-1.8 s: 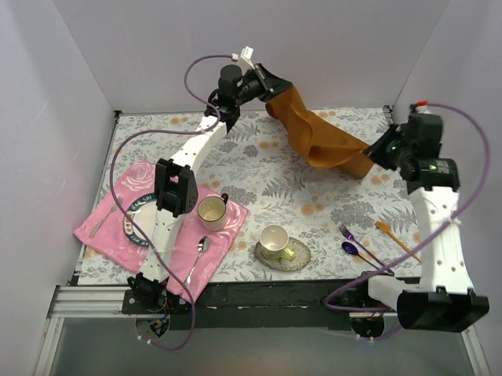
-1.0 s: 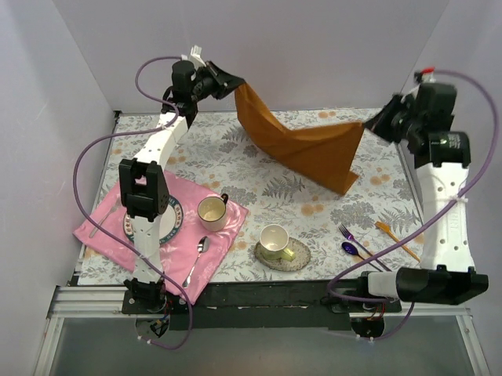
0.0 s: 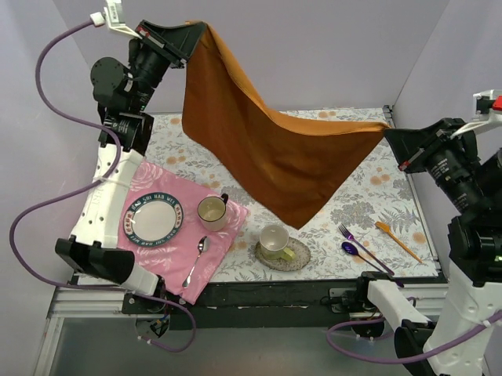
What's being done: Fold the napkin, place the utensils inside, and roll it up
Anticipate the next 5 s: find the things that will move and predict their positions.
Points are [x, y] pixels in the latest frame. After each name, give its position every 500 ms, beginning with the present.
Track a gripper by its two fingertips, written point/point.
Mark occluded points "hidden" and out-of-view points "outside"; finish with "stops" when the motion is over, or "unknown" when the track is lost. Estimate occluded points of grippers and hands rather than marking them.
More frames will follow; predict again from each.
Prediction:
orange-brown cloth napkin: [275, 141] [271, 172] [280, 171] [285, 171] stops
robot's left gripper: [201, 22]/[202, 21] [246, 95]/[247, 95] [259, 111]/[260, 110] [262, 120]/[262, 118] [272, 121]/[273, 120] [275, 126]/[276, 124] [271, 118]/[271, 116] [269, 121]/[270, 119] [267, 118]/[268, 116] stops
robot's right gripper: [387, 126]/[387, 126] [375, 155]/[375, 155] [371, 165]/[371, 165] [375, 168]/[375, 168] [371, 167]/[386, 173] [314, 143]/[327, 146] [293, 148]/[299, 150] [277, 143]/[281, 144] [276, 141]/[278, 141] [264, 133]/[266, 134] [262, 134]/[264, 135]

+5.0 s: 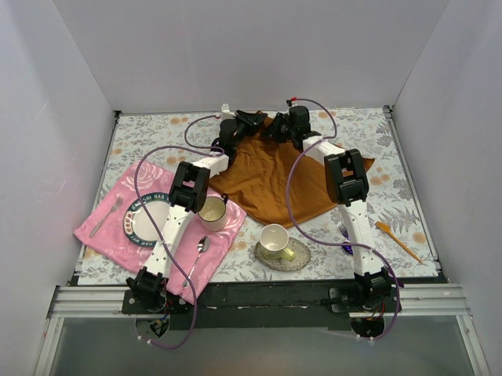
orange-brown cloth napkin: [285, 171] [285, 170] [281, 168] [281, 168] [281, 166] [283, 163] stops
robot's left gripper: [265, 116]/[266, 114] [265, 122]/[269, 109] [248, 101]/[256, 87] [255, 125]/[258, 120] [255, 124]/[256, 121] [256, 125]/[257, 122] [256, 125]/[257, 121] [255, 122]/[257, 119] [248, 143]/[251, 141] [253, 164]/[258, 160] [256, 163]/[265, 155]
robot's right gripper: [262, 133]/[264, 134] [273, 119]/[274, 119] [306, 107]/[310, 109] [294, 118]/[298, 121] [291, 127]/[293, 129] [292, 113]/[294, 116] [295, 108]/[299, 112] [309, 111]/[311, 113] [325, 182]/[336, 189] [316, 197]/[325, 205] [314, 200]/[322, 208]

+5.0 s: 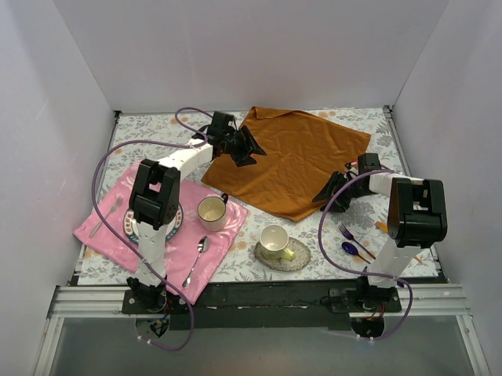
orange-brown cloth napkin: [285, 161] [282, 154] [282, 154] [282, 154] [282, 154] [282, 155] [284, 157] [292, 161] [305, 164] stops
purple metallic fork: [366, 249] [366, 249] [366, 249] [366, 249] [366, 249] [366, 249] [366, 249] [372, 249] [387, 250] stops
robot's left gripper: [257, 162]/[266, 154] [256, 157]/[265, 149] [258, 159]/[269, 149] [257, 164]/[269, 153] [256, 167]/[267, 156] [254, 166]/[265, 155] [252, 168]/[263, 157] [252, 170]/[263, 158] [263, 173]/[274, 162] [261, 172]/[274, 163] [257, 177]/[270, 169]
robot's right gripper: [313, 200]/[321, 208] [292, 144]/[299, 151] [299, 177]/[307, 181] [283, 185]/[293, 184] [284, 193]/[293, 189] [289, 190]/[289, 190] [304, 199]/[304, 199] [331, 222]/[331, 222] [360, 216]/[363, 216] [333, 195]/[341, 196] [337, 190]/[344, 192]

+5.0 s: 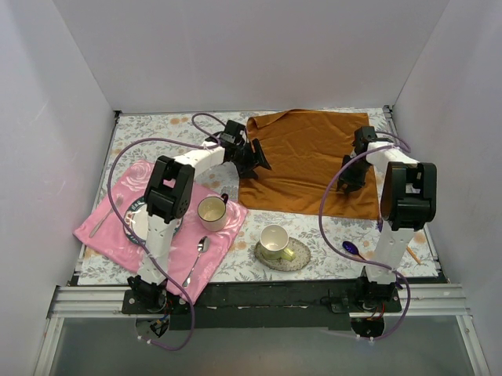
robot's left gripper: [257, 177]/[270, 170] [271, 183]/[285, 176] [262, 139]/[269, 132] [254, 137]/[259, 130] [259, 129]/[263, 121] [240, 115]/[243, 105] [237, 114]/[247, 99] [213, 154]/[228, 141] [205, 169]/[222, 155] [203, 171]/[220, 158] [202, 172]/[219, 158]
robot's right gripper: [339, 190]/[346, 192] [357, 191]/[365, 193] [311, 181]/[318, 182] [305, 188]/[312, 190] [305, 192]/[311, 194] [305, 191]/[312, 193] [300, 199]/[310, 197] [274, 218]/[280, 214] [257, 220]/[263, 215] [258, 226]/[264, 220] [259, 230]/[265, 224]

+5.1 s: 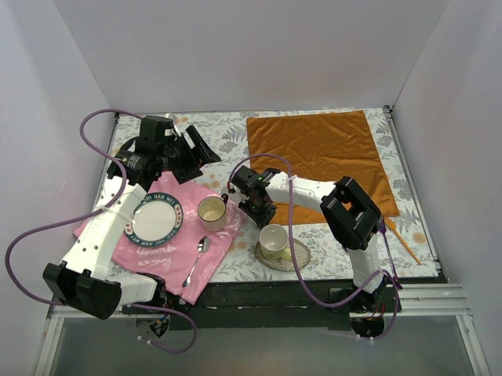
orange-brown cloth napkin: [316, 168] [315, 169] [317, 168] [322, 164] [331, 157] [335, 153] [336, 150] [336, 147] stops
robot's left gripper: [202, 172]/[219, 158] [203, 170]/[220, 156] [206, 171]/[222, 157] [210, 170]/[226, 156] [219, 164]/[234, 149] [226, 162]/[242, 148] [226, 161]/[242, 147] [227, 163]/[243, 149] stops
robot's right gripper: [261, 228]/[264, 225] [261, 224]/[261, 224] [264, 218]/[264, 218] [295, 181]/[295, 181] [329, 145]/[329, 145] [350, 126]/[350, 126] [361, 119]/[361, 119] [358, 111]/[358, 111] [357, 108]/[357, 108] [365, 107]/[365, 107] [362, 115]/[362, 115]

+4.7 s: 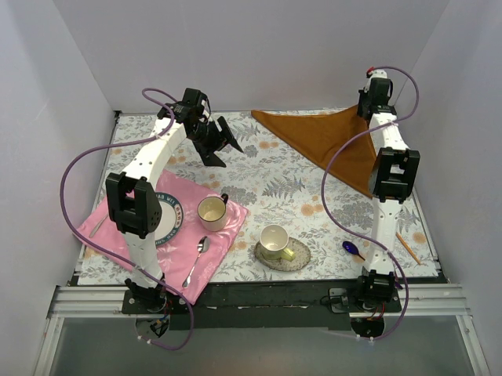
robot's left gripper: [226, 165]/[242, 151] [226, 165]/[242, 151] [242, 144]/[248, 135] [259, 117]/[260, 115] [256, 115]/[257, 113] [256, 116]/[257, 114] [258, 109]/[259, 107] [261, 116]/[262, 114] [261, 115]/[262, 113] [258, 120]/[258, 117] [254, 118]/[255, 114]
robot's right gripper: [364, 109]/[364, 109] [364, 113]/[367, 113] [361, 119]/[376, 122] [336, 132]/[348, 135] [300, 135]/[301, 136] [288, 138]/[289, 139] [325, 137]/[329, 139] [374, 179]/[376, 180] [377, 197]/[379, 198] [337, 147]/[345, 150] [294, 150]/[299, 152]

